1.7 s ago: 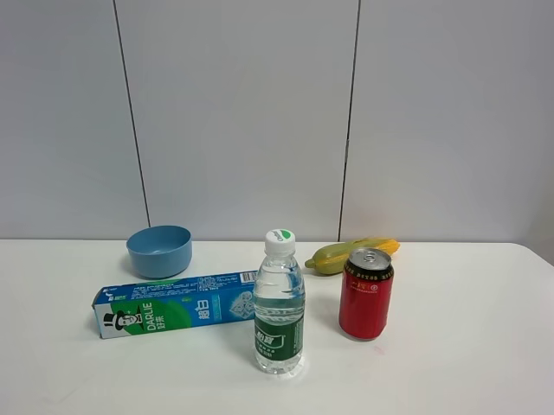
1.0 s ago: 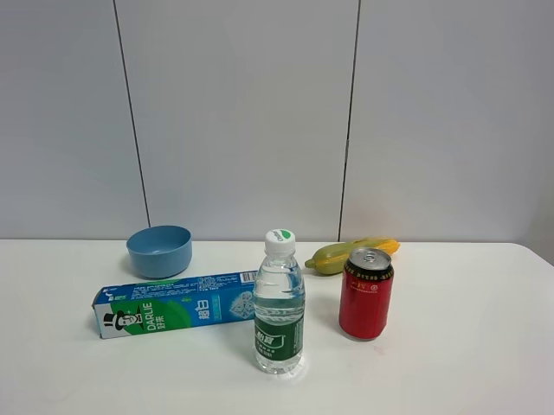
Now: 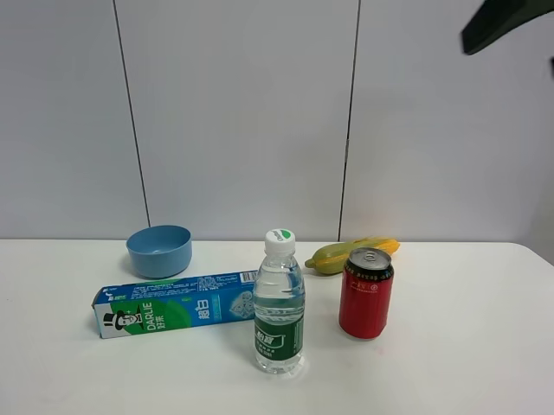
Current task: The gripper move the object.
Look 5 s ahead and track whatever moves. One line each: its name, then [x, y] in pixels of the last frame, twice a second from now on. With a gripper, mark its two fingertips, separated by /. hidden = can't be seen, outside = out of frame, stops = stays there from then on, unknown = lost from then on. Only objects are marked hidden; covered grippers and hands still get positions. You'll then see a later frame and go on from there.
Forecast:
red drink can: [366, 294] [366, 294] [366, 294] [366, 294] [366, 294] [366, 294] [366, 294] [332, 198] [275, 77] [155, 214] [113, 317]
black robot gripper: [466, 52]/[552, 73] [346, 175]/[414, 167] [336, 245]/[399, 225] [338, 263]/[397, 239] [332, 296]/[386, 268] [339, 302]/[383, 275] [346, 309]/[380, 282] [309, 213]/[347, 196] [248, 91]/[293, 86] [132, 236]/[174, 214] [93, 346]/[130, 307]

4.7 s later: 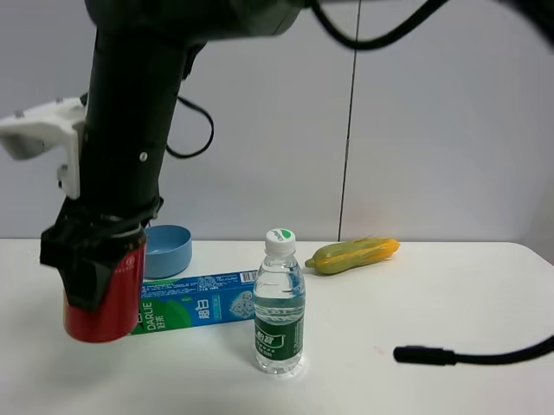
red drink can: [106, 282] [119, 345] [125, 342] [124, 350] stops
black robot gripper: [83, 308]/[124, 277] [101, 375]/[135, 331] [108, 373]/[140, 328] [106, 376]/[141, 325] outside outside outside outside outside outside outside

